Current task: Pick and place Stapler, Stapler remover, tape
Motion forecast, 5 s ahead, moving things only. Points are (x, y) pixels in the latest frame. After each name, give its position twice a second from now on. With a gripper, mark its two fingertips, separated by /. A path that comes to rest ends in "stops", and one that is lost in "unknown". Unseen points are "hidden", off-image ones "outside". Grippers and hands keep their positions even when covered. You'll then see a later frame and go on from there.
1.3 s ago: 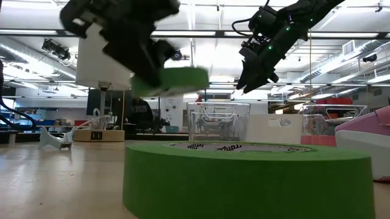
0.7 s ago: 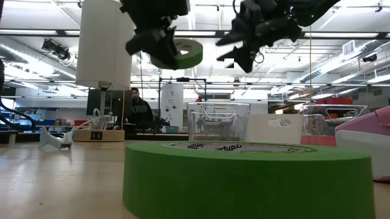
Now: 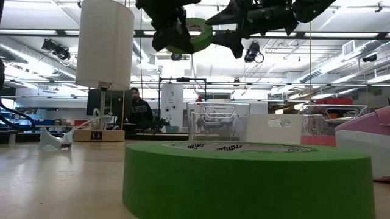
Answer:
green tape roll: (189, 36) (215, 42) (241, 48) (269, 55) (316, 63) (317, 84) (317, 98) (314, 109) (310, 119) (318, 122) (322, 123)
robot's left gripper: (192, 46)/(193, 50) (193, 45)/(193, 49) (190, 38)/(193, 51) (186, 39)/(188, 51) (165, 57)/(164, 69) (163, 65)/(161, 75) (163, 64)/(160, 74) (163, 66)/(160, 75) (165, 65)/(163, 74) (170, 66)/(169, 73) (170, 85)/(161, 78)
robot's right gripper: (206, 22)/(206, 39) (204, 21)/(203, 27) (215, 27)/(215, 32) (278, 41)/(280, 44) (322, 50)/(326, 52) (326, 73)/(330, 76) (324, 88)/(329, 91) (317, 100)/(321, 103) (308, 90)/(322, 101) (298, 45)/(304, 59) (293, 32)/(294, 48)

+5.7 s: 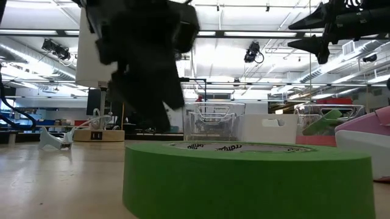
green tape roll: (249, 186) (244, 186) (238, 136) (232, 52) (238, 25) (242, 30) (245, 29) (249, 30) (268, 51) (299, 73) (308, 97)
robot's left gripper: (168, 129)/(181, 106) (176, 166)/(198, 152) (186, 158)/(193, 155) (210, 47)/(213, 48) (229, 12)/(232, 14) (234, 20)/(237, 22) (233, 21)/(236, 22) (222, 21)/(229, 26) (181, 21)/(185, 27) outside/(162, 2) outside/(136, 2)
robot's right gripper: (288, 29)/(287, 45) (288, 34)/(287, 49) (288, 38)/(288, 53) (290, 35)/(289, 52) (291, 7)/(285, 27) (269, 18)/(265, 36) (259, 27)/(258, 33) (263, 25)/(262, 30) (279, 52)/(279, 56) (306, 66)/(309, 68) (314, 87)/(318, 90)

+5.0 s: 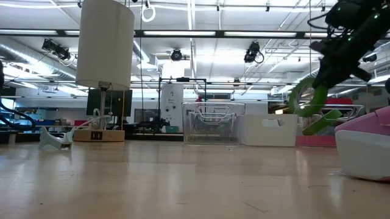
green tape roll: (308, 97) (301, 106) (299, 111) (300, 117) (308, 120) (315, 123) stops
robot's left gripper: outside/(136, 2) (126, 4)/(129, 7) (126, 5)/(129, 8) (125, 6)/(129, 8) (125, 7)/(129, 9) (121, 25)/(123, 24) (102, 105)/(102, 105) (80, 120)/(84, 119) (79, 120)/(70, 118) (71, 128)/(56, 130) (69, 141)/(56, 145)
robot's right gripper: (314, 87)/(318, 90) (306, 97)/(310, 99) (297, 100)/(305, 105) (301, 98)/(316, 102) (289, 81)/(298, 87) (269, 48)/(271, 60) (264, 38)/(265, 50) (263, 39)/(264, 50) (263, 39)/(264, 50) (263, 39)/(264, 50) (263, 43)/(265, 54)

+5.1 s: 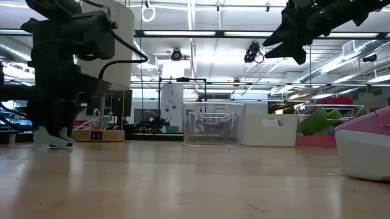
pale blue staple remover: (52, 139) (65, 136) (126, 99) (187, 63) (213, 49) (216, 49) (217, 51) (218, 53) (239, 75) (254, 93) hidden
robot's left gripper: (66, 143)/(56, 145) (71, 139)/(68, 140) (153, 78)/(152, 78) (196, 54)/(197, 52) (220, 51)/(221, 50) (217, 53)/(218, 53) (217, 54)/(218, 53) (215, 56)/(219, 54) (204, 62)/(207, 61) (192, 77)/(195, 76) (189, 80)/(191, 79)
robot's right gripper: (263, 45)/(265, 56) (262, 45)/(263, 56) (259, 40)/(261, 52) (258, 42)/(261, 53) (249, 38)/(251, 49) (225, 34)/(227, 47) (220, 46)/(220, 47) (220, 47)/(220, 48) (238, 63)/(238, 63) (258, 89)/(258, 89) (255, 87)/(262, 92)

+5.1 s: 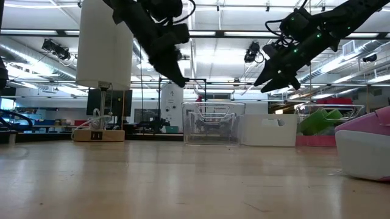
robot's left gripper: (183, 85)/(184, 83) (102, 92)/(95, 84) (22, 84)/(11, 77) outside outside outside outside outside outside outside (113, 65)/(114, 66)
robot's right gripper: (254, 86)/(261, 92) (252, 82)/(258, 90) (251, 82)/(257, 89) (250, 80)/(255, 88) (250, 80)/(255, 88) (250, 80)/(255, 88) (250, 81)/(256, 88) (250, 81)/(255, 88) (251, 82)/(256, 89) (251, 82)/(256, 89) (247, 70)/(250, 81)

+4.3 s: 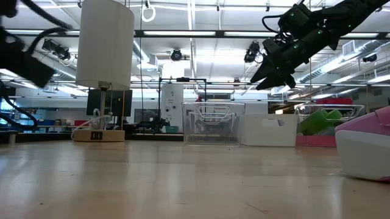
small teal stapler: hidden hidden (163, 41) (203, 23) (232, 9) (221, 8) (220, 4) (221, 5) (220, 9) (234, 37) (251, 70)
robot's left gripper: outside (64, 82)/(64, 82) (161, 44)/(162, 45) (223, 8)/(223, 8) (234, 7)/(235, 7) (217, 2)/(218, 2) outside outside outside (215, 4)/(218, 2) (196, 26)/(198, 25)
robot's right gripper: (251, 82)/(256, 89) (250, 81)/(256, 89) (241, 29)/(237, 43) (234, 19)/(231, 33) (232, 13)/(227, 29) (234, 8)/(228, 24) outside/(225, 13) (224, 2)/(221, 13) (223, 8)/(222, 8) (232, 28)/(232, 28) (264, 77)/(264, 77)

